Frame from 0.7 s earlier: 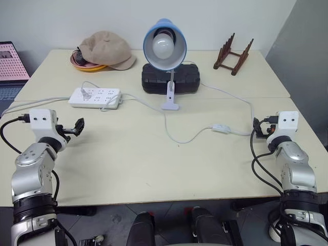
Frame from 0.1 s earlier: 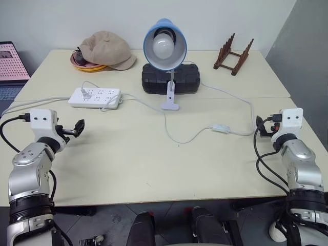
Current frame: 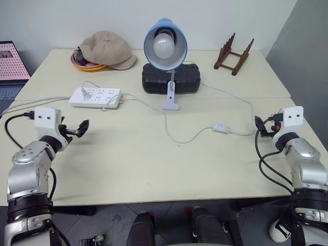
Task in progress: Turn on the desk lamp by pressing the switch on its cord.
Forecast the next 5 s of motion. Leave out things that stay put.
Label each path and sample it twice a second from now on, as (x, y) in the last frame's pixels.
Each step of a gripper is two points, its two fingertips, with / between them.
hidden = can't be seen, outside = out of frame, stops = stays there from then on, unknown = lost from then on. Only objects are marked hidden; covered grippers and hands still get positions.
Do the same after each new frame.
white inline cord switch: (221, 129) (221, 129) (221, 129) (217, 125) (208, 124) (207, 129) (206, 129) (204, 127) (197, 122) (189, 116) (186, 118)
left gripper: (88, 120)/(63, 116) (124, 131)/(107, 119) (160, 141)/(151, 122) (174, 147)/(167, 126) (172, 152)/(165, 131) (170, 150)/(162, 129) (170, 147)/(162, 126) (171, 146)/(163, 126) (176, 140)/(166, 127) (182, 133)/(170, 128) (186, 122)/(180, 121)
right gripper: (256, 116)/(281, 112) (242, 124)/(260, 118) (228, 132)/(238, 124) (220, 132)/(226, 126) (219, 134)/(223, 128) (216, 141)/(220, 130) (207, 135)/(212, 125) (207, 131)/(209, 125) (199, 127)/(202, 119) (192, 122)/(196, 113) (189, 124)/(192, 114)

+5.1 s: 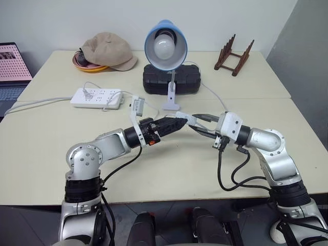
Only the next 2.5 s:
white inline cord switch: (186, 118) (183, 118) (184, 118) (183, 117) (190, 125) (198, 132)
left gripper: (188, 120)/(183, 119) (187, 120)/(182, 119) (184, 119)/(181, 118) (186, 122)/(183, 119) (167, 133)/(160, 120) (150, 142)/(139, 121)
right gripper: (189, 125)/(192, 115) (187, 126)/(190, 115) (187, 126)/(190, 115) (186, 124)/(190, 114) (193, 133)/(198, 122) (201, 141)/(203, 128)

